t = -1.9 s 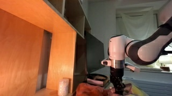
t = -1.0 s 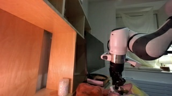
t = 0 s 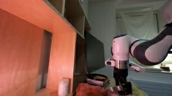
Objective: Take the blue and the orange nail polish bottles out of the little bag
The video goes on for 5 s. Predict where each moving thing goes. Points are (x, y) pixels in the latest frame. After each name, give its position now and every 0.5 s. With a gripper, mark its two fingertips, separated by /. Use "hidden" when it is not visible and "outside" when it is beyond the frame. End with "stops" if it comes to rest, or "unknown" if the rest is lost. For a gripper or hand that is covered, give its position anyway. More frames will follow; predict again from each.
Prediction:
small pink bag: (120, 93) (120, 93) (120, 93) (119, 93) (114, 93) (114, 93) (115, 93) stops
gripper: (118, 86)/(125, 95) (118, 86)/outside (115, 85)/(123, 95) (113, 86)/outside (107, 89)/outside (108, 90)/outside (111, 92)/outside (112, 95)/outside (112, 94)/(112, 95) (112, 94)/outside (110, 91)/outside

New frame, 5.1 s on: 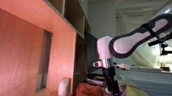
gripper: (110, 91)/outside (110, 91)/outside (111, 91)/outside (111, 92)/outside (110, 92)/outside (110, 93)/outside (111, 94)/outside (111, 94)/outside (114, 94)/outside (110, 93)/outside (109, 94)/outside

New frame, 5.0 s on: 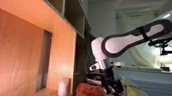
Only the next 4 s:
orange nail polish bottle: hidden hidden (107, 92) (105, 89) (103, 86) hidden hidden hidden hidden
gripper: (109, 94)/outside outside (111, 95)/outside (110, 93)/(114, 95) (105, 87)/(108, 89) (99, 83)/(103, 85) (96, 83)/(103, 87) (94, 79)/(104, 86) (94, 79)/(103, 85)

